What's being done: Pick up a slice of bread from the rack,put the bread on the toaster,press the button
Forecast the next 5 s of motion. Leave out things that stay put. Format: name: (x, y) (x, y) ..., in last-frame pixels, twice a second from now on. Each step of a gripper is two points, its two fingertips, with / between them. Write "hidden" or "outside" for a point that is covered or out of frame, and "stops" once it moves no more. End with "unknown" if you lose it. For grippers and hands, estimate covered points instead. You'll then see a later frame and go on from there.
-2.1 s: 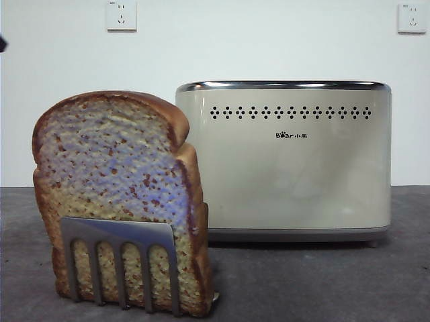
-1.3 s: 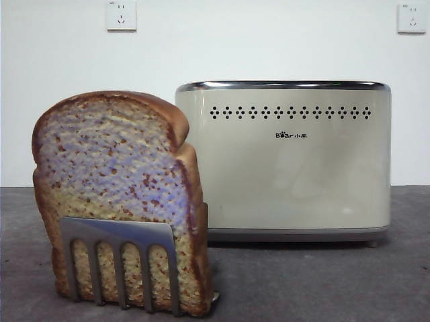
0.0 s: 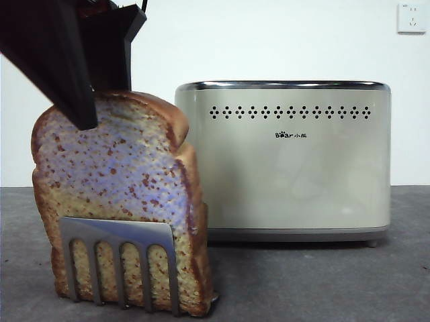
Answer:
slice of bread: (122, 201) (122, 199) (156, 102) (223, 0) (262, 8) (271, 30) (280, 67) (285, 100) (288, 98) (288, 98) (288, 107)
left gripper: (88, 125)/(124, 123) (106, 122)/(114, 120) (114, 87)/(121, 86) outside outside outside outside (274, 46)/(284, 43) (262, 23)/(286, 15) outside outside
right gripper: outside outside outside outside outside outside outside outside outside (392, 84)/(394, 86) (379, 134)/(381, 135)

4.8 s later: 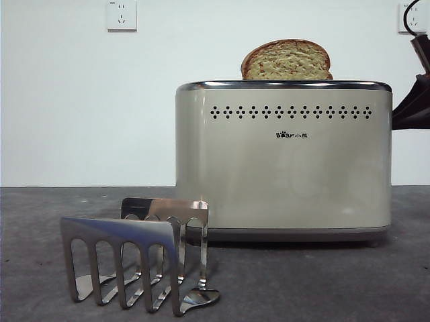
slice of bread: (288, 98) (288, 124) (288, 135) (288, 135) (288, 135) (288, 101) stops
right gripper: (380, 126)/(382, 127) (378, 148)/(380, 149) (377, 164)/(379, 166) (377, 165)/(379, 166) (377, 164)/(379, 166) (383, 124)/(385, 126) outside outside outside outside outside

